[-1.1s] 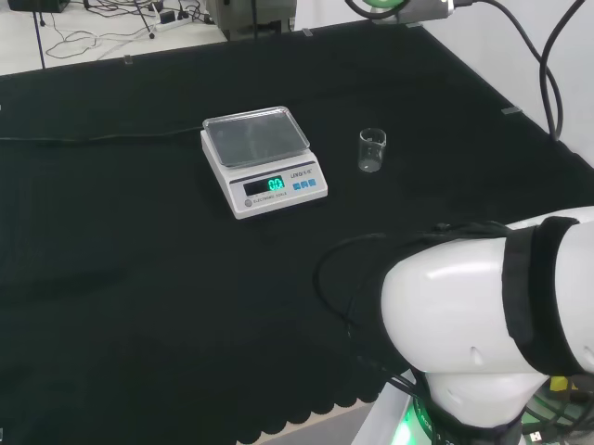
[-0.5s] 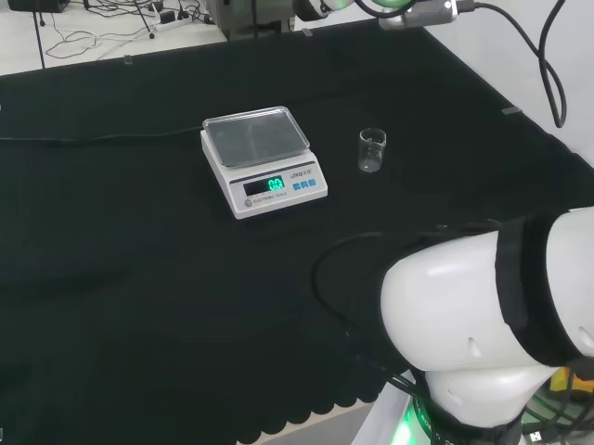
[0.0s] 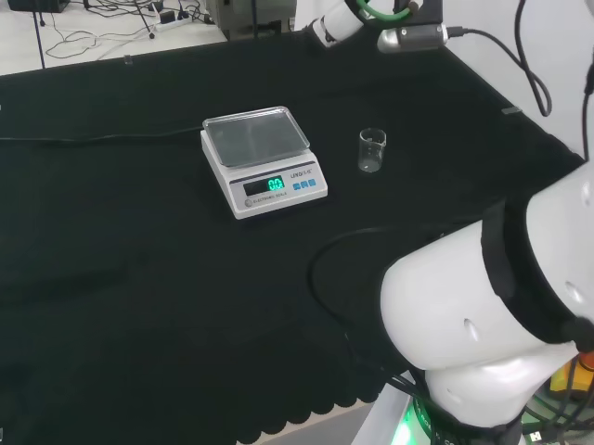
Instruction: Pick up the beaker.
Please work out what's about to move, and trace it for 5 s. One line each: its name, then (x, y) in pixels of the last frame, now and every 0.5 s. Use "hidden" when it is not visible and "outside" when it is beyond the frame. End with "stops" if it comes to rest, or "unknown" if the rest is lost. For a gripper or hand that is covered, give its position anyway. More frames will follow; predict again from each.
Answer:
small clear glass beaker: (371, 150) (371, 150) (371, 150) (371, 150) (371, 150) (371, 150) (371, 150) (371, 150) (371, 150) (374, 146) (372, 133)
robot's hand: (319, 14) (325, 49) (339, 63) (356, 47) (362, 99) (356, 111) (356, 121) (356, 135) (365, 155) (380, 147) (378, 134)

